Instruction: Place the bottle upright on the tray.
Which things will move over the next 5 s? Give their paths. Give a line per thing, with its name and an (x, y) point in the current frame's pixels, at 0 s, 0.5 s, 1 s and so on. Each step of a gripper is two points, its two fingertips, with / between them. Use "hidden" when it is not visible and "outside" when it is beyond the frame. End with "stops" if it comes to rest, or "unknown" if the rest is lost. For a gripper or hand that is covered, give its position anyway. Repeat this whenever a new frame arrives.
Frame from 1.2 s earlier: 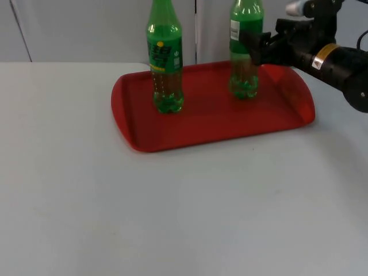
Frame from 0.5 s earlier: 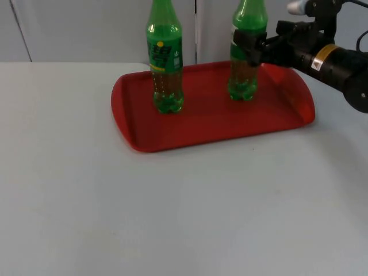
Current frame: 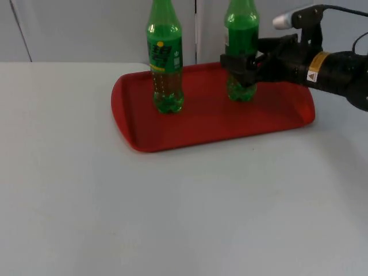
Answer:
robot's right gripper: (227, 60)/(256, 48) (243, 56)/(275, 45) (275, 73)/(312, 66) (308, 68)/(350, 59) (320, 22)/(363, 22) outside outside outside outside stops

